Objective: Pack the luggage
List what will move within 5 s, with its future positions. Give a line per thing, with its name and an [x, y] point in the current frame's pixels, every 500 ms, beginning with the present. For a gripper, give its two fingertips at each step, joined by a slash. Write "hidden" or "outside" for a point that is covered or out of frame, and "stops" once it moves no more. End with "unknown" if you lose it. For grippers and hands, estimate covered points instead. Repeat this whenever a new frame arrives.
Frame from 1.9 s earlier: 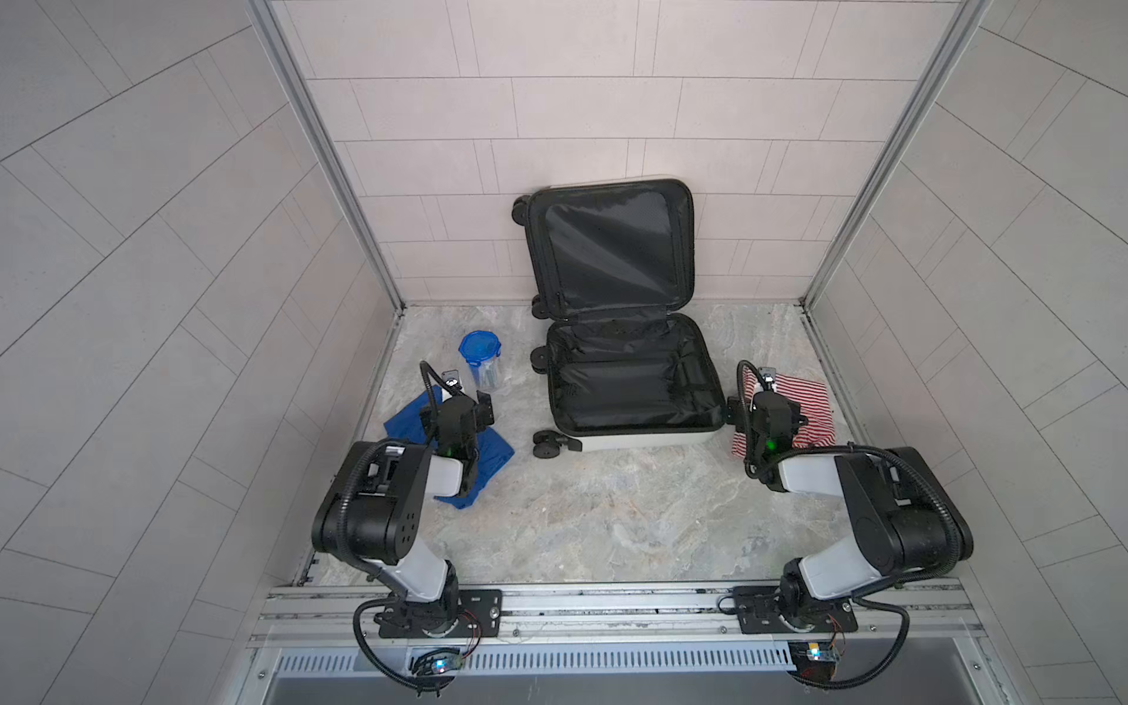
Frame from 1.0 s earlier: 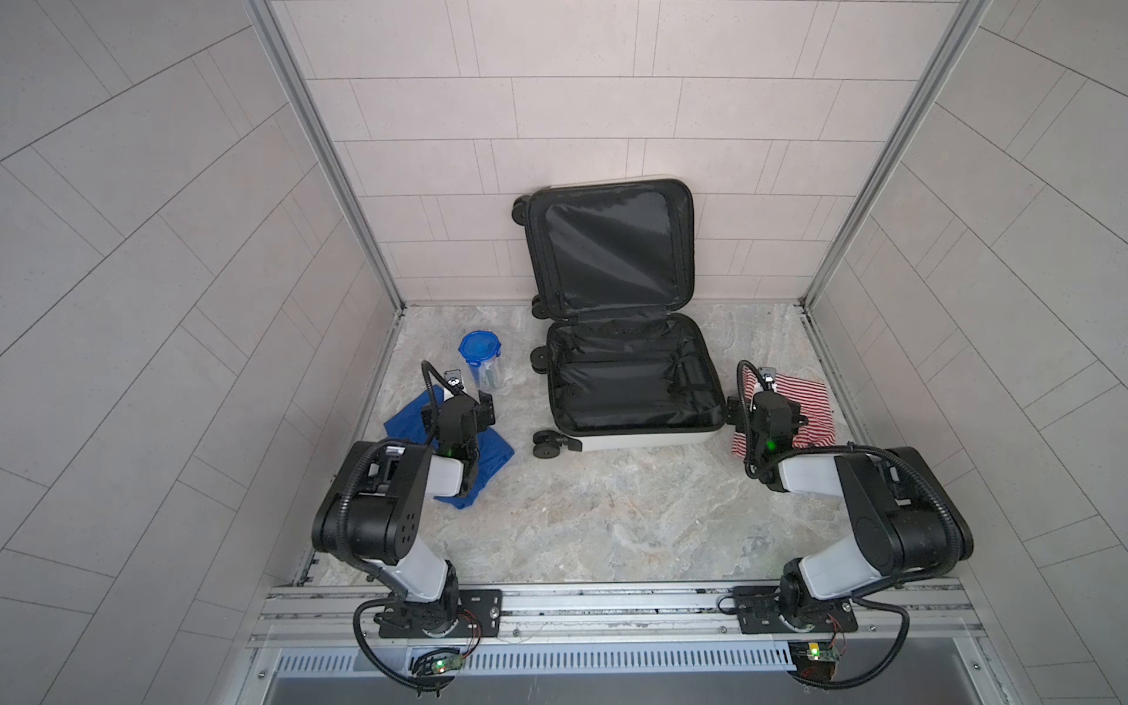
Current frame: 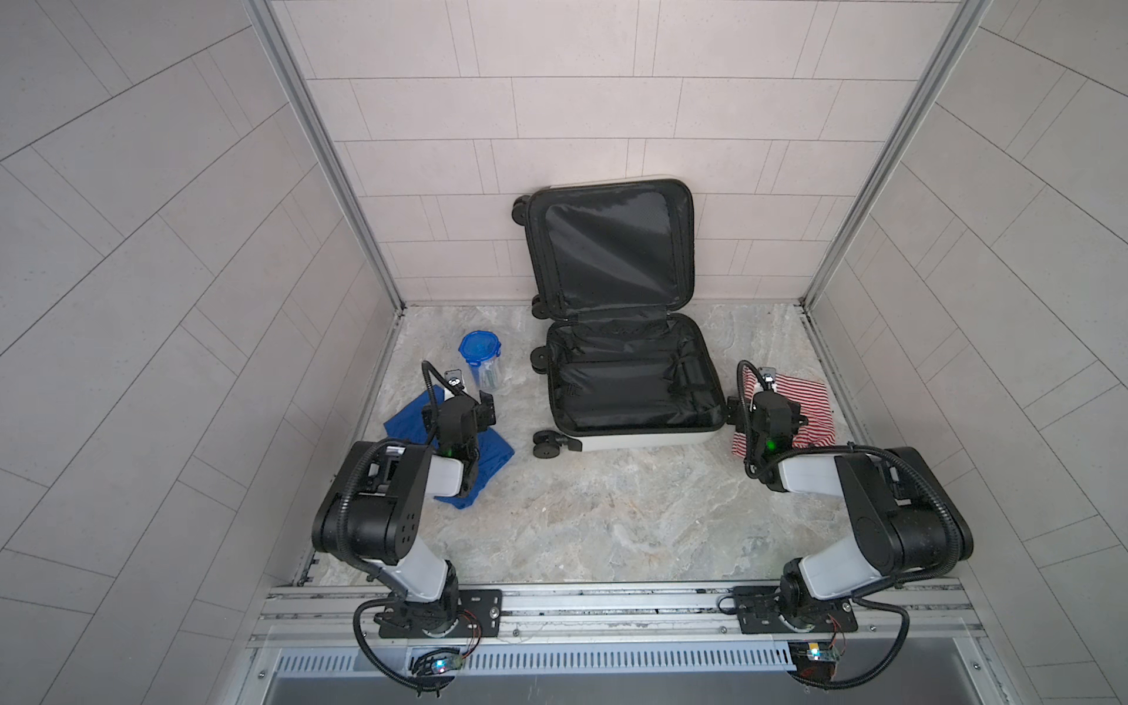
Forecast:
left gripper: [432, 398]/[487, 395] [432, 398]/[487, 395] [432, 398]/[487, 395] [425, 393]/[478, 391] [405, 379]/[451, 372] [445, 389]/[466, 412] [516, 437]/[522, 464] [578, 458]/[574, 488] [604, 444]/[601, 474] [599, 441]/[595, 472] [594, 441]/[592, 472]
right gripper: [730, 402]/[797, 405] [730, 402]/[797, 405] [730, 402]/[797, 405] [739, 397]/[806, 402] [758, 393]/[823, 397] [775, 410]/[793, 386] [775, 429]/[794, 408] [794, 438]/[814, 420] [816, 439]/[837, 423] [805, 453]/[822, 438] [802, 457]/[811, 448]

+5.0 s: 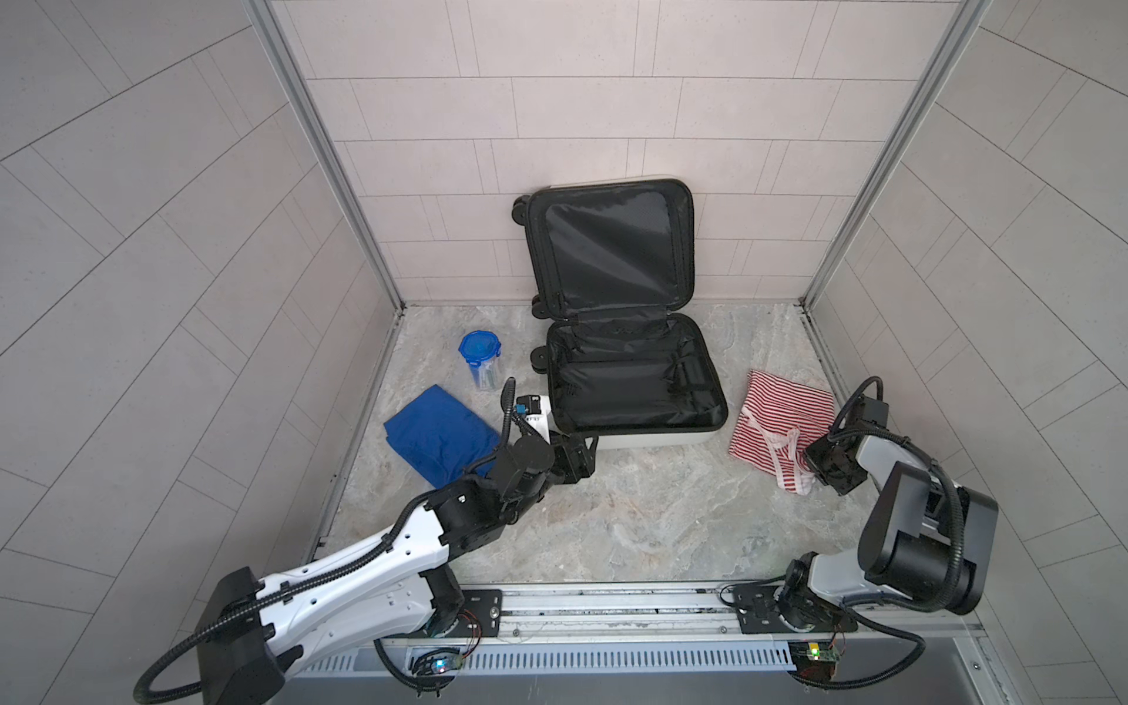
red and white striped garment: [784, 428] [769, 437] [754, 452] [739, 466] [715, 480] [709, 486] [704, 491] [702, 493] [691, 497] [655, 504] [624, 508]
left gripper: [594, 441]/[592, 472] [592, 441]/[590, 472] [590, 441]/[589, 472] [587, 441]/[587, 472] [574, 442]/[579, 472] [558, 446]/[565, 476] [542, 449]/[551, 481] [538, 455]/[547, 485] stops
right gripper: [804, 456]/[812, 448] [777, 465]/[782, 456] [749, 489]/[753, 480] [723, 508]/[728, 499] [688, 518]/[692, 509] [664, 516]/[666, 507] [640, 514]/[641, 504] [631, 512]/[630, 502] [624, 515]/[623, 506] [593, 518]/[591, 505] [580, 507]/[577, 483]

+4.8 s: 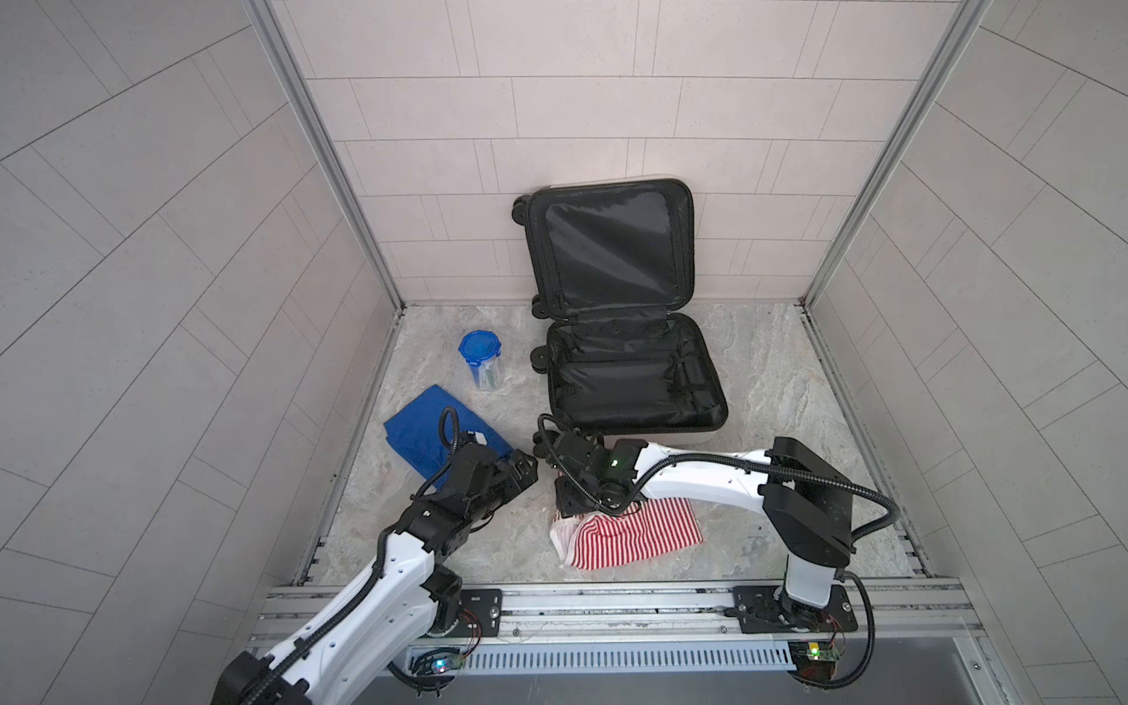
red and white striped garment: [624, 508] [624, 508] [624, 508] [624, 508] [624, 508] [626, 508] [627, 510] [624, 506] [625, 474] [631, 422] [634, 371]
left gripper: [527, 453]/[536, 476] [543, 472]/[550, 496] [558, 490]/[565, 515] [576, 490]/[573, 516] [590, 492]/[583, 515] [587, 499]/[583, 514] [584, 505]/[582, 514] [582, 501]/[580, 508] [589, 466]/[587, 474] [602, 410]/[600, 419] [615, 354]/[613, 363]
right gripper: [564, 515]/[561, 492] [611, 491]/[609, 464] [658, 471]/[656, 441] [683, 498]/[687, 468] [678, 506]/[684, 478] [676, 509]/[681, 491] [674, 510]/[676, 501] [665, 494]/[667, 486] [663, 455]/[665, 448] [666, 405]/[668, 398] [664, 358]/[666, 351]

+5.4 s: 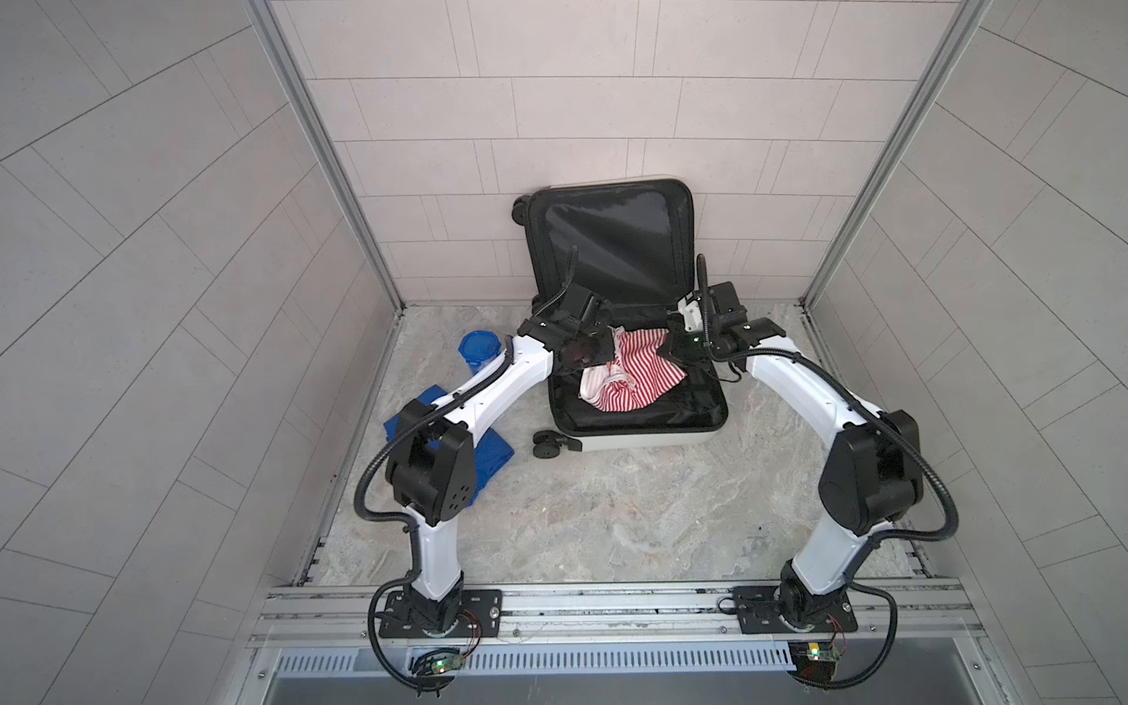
left gripper: [613, 349]/[612, 358] [608, 360]/[606, 368] [598, 352]/[596, 372] [592, 345]/[590, 367] [572, 341]/[570, 370] [541, 363]/[540, 396] [515, 411]/[516, 443] [516, 436]/[511, 475] [521, 447]/[509, 490] [531, 434]/[519, 475] [534, 435]/[521, 471]
right gripper: [659, 354]/[661, 347] [657, 372]/[659, 363] [660, 371]/[665, 351] [670, 364]/[672, 343] [687, 362]/[689, 335] [720, 371]/[720, 341] [724, 403]/[724, 374] [684, 446]/[678, 420] [643, 489]/[629, 461] [641, 482]/[627, 452] [647, 479]/[633, 449]

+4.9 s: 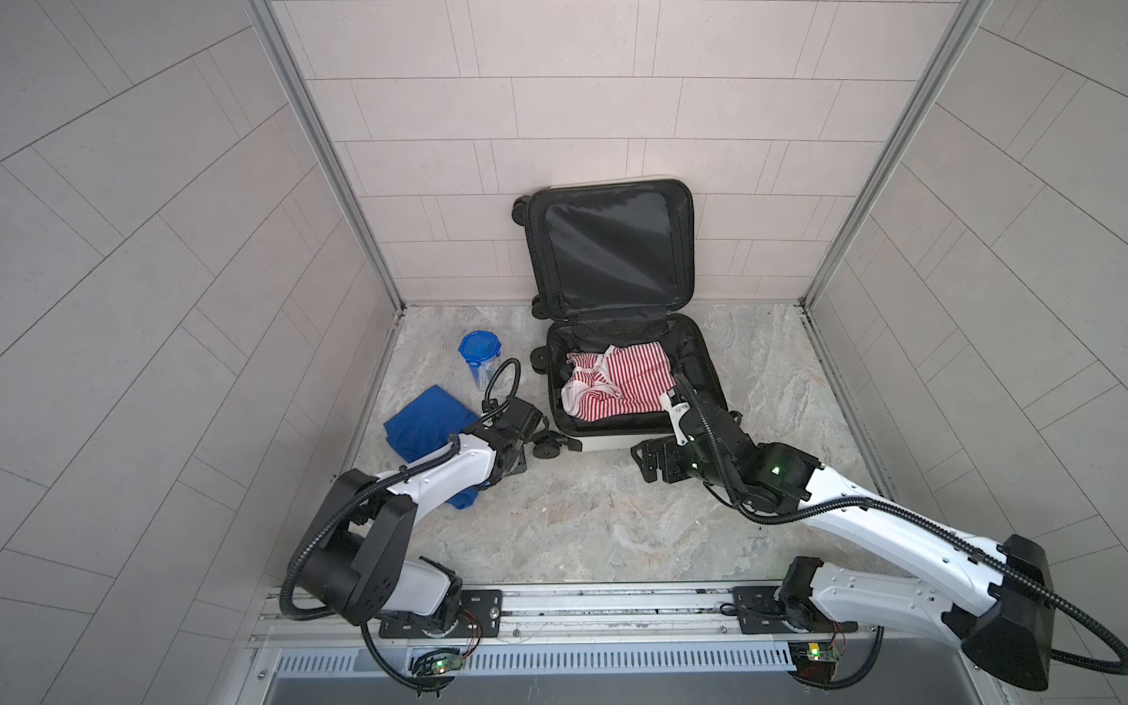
folded blue garment: [448, 444] [448, 444] [452, 451] [466, 466] [503, 490] [559, 511] [617, 508] [630, 502] stops
left gripper: [536, 434]/[522, 471] [526, 447]/[517, 469] [518, 467]/[513, 477] [523, 488]/[519, 497] [564, 506]/[559, 516] [620, 509]/[615, 519] [675, 493]/[669, 506] [681, 474]/[673, 497] [651, 456]/[642, 490] [588, 453]/[583, 486] [575, 471]/[572, 502]
right gripper: [647, 479]/[633, 449] [648, 480]/[634, 449] [652, 479]/[638, 447] [658, 472]/[644, 440] [676, 462]/[665, 428] [702, 453]/[693, 420] [722, 452]/[715, 420] [726, 454]/[719, 422] [726, 457]/[719, 426] [718, 470]/[710, 443] [706, 486]/[698, 464]

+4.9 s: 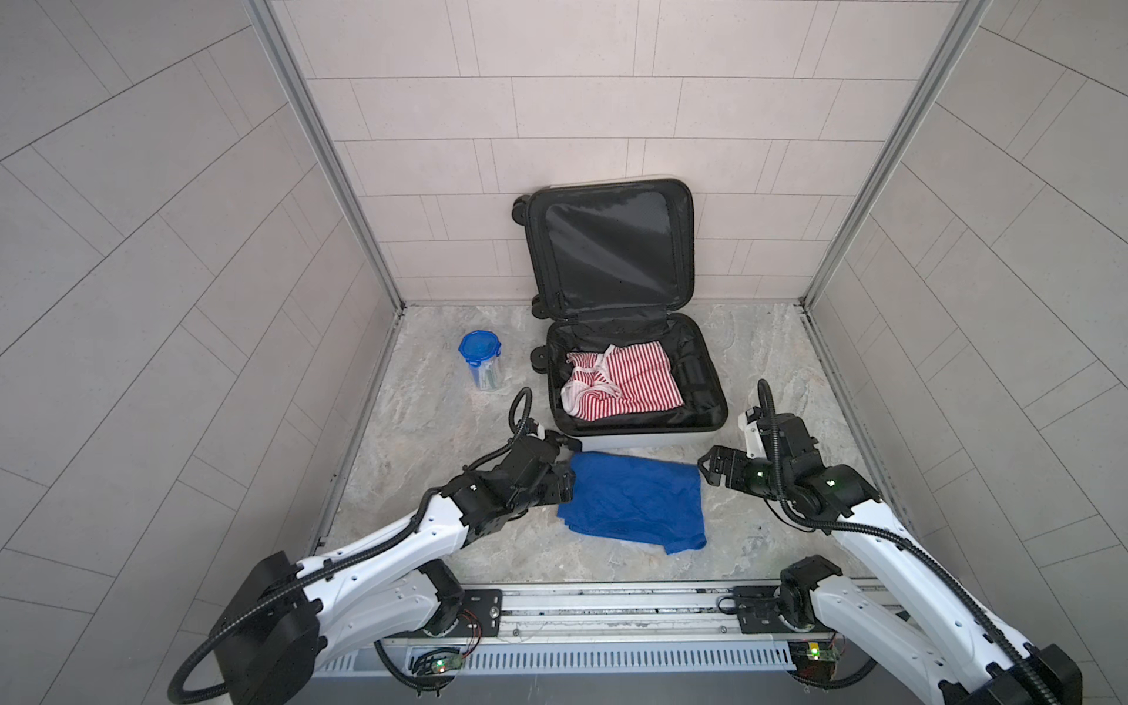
folded blue garment: [633, 501] [633, 501] [634, 501] [639, 501] [644, 503] [648, 504] [651, 503] [653, 490] [654, 461] [649, 414] [641, 368]
left gripper: [573, 469]/[569, 501] [585, 478]/[582, 507] [594, 484]/[589, 510] [599, 491]/[595, 512] [604, 498]/[600, 512] [608, 501]/[605, 512] [612, 502]/[610, 511] [615, 491]/[614, 499] [617, 465]/[615, 474] [618, 419]/[616, 428] [619, 374]/[617, 382]
right gripper: [708, 483]/[700, 460] [698, 501]/[691, 478] [691, 510]/[683, 489] [687, 511]/[679, 495] [685, 511]/[680, 499] [685, 510]/[682, 500] [688, 507]/[686, 499] [688, 491]/[686, 484] [686, 460]/[685, 453] [676, 411]/[675, 404] [663, 365]/[663, 358]

